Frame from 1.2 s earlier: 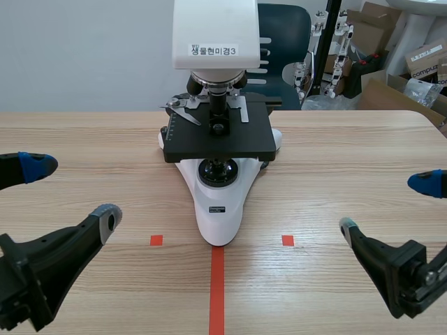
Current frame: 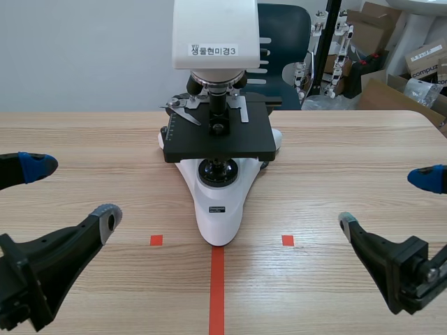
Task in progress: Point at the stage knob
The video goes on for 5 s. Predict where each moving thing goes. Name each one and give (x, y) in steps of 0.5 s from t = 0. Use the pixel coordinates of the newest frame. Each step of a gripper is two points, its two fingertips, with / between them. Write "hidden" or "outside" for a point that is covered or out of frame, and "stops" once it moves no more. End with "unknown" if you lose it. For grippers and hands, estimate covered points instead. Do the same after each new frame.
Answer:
robot's right gripper: (355, 214)/(421, 175) (398, 213)/(436, 192) (435, 160)/outside (374, 142)/(396, 130) (338, 144)/(341, 142) (310, 149)/(311, 149) (286, 164)/(286, 164) stops

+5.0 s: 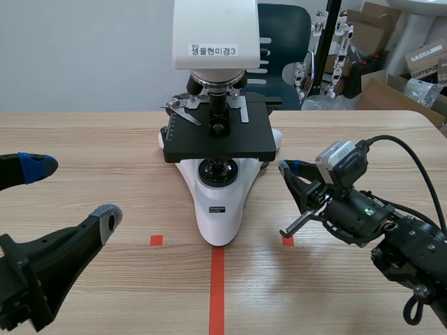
robot's right gripper: (288, 163)/(289, 162) (288, 164)/(289, 164) (289, 174)/(289, 174) (291, 172)/(292, 171) (366, 135)/(396, 117) outside outside (350, 163)/(425, 121) (342, 118)/(423, 78) (343, 112)/(428, 78) (343, 112)/(428, 77)

